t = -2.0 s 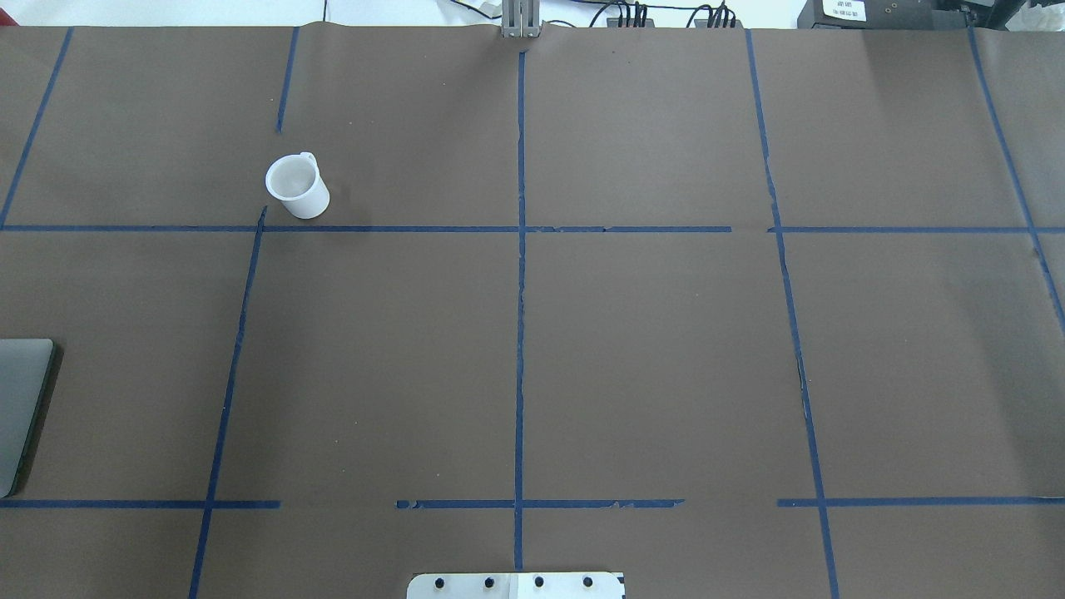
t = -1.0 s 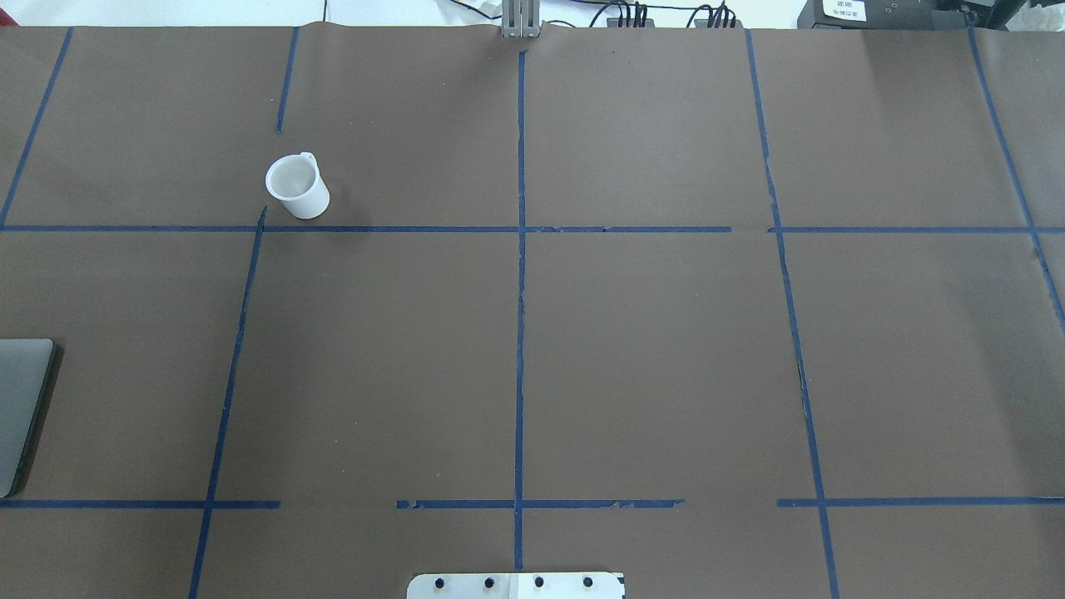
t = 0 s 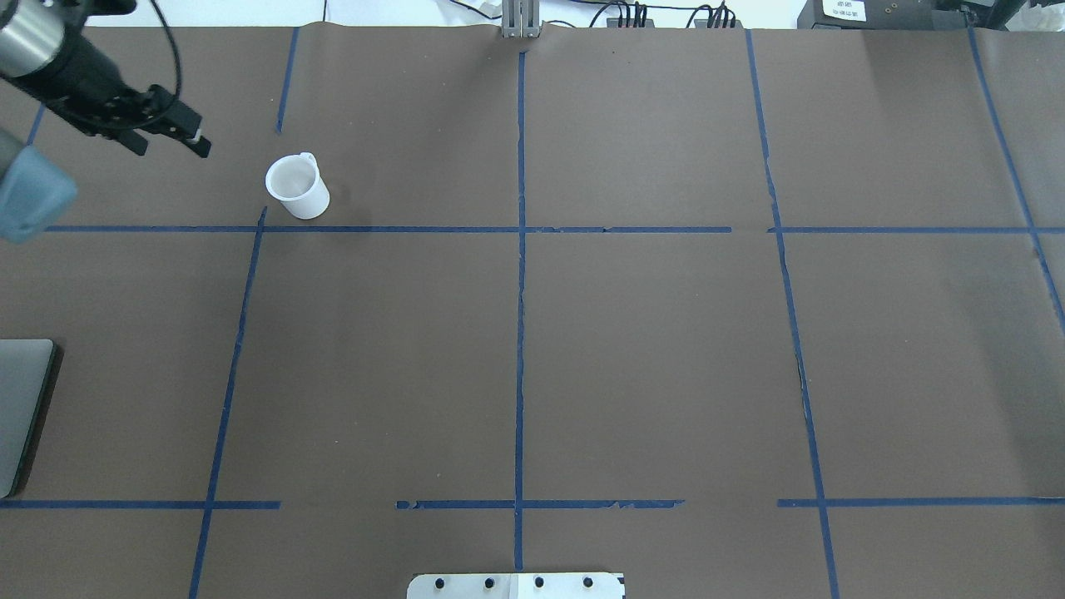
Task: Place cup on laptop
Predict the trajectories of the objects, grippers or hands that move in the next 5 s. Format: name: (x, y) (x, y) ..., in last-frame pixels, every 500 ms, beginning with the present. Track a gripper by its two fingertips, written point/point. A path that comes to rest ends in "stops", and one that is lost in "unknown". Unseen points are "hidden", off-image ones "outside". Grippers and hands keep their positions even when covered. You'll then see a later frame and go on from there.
white cup: (298, 185) (298, 185) (297, 186) (296, 187) (295, 188) (195, 229) (71, 281) hidden hidden hidden hidden
robot gripper: (141, 150)/(205, 153) (237, 132)/(301, 131) (264, 140)/(313, 138) (282, 151)/(314, 149) (299, 163)/(314, 161) (199, 206)/(211, 204) (69, 256)/(82, 256) outside outside outside outside

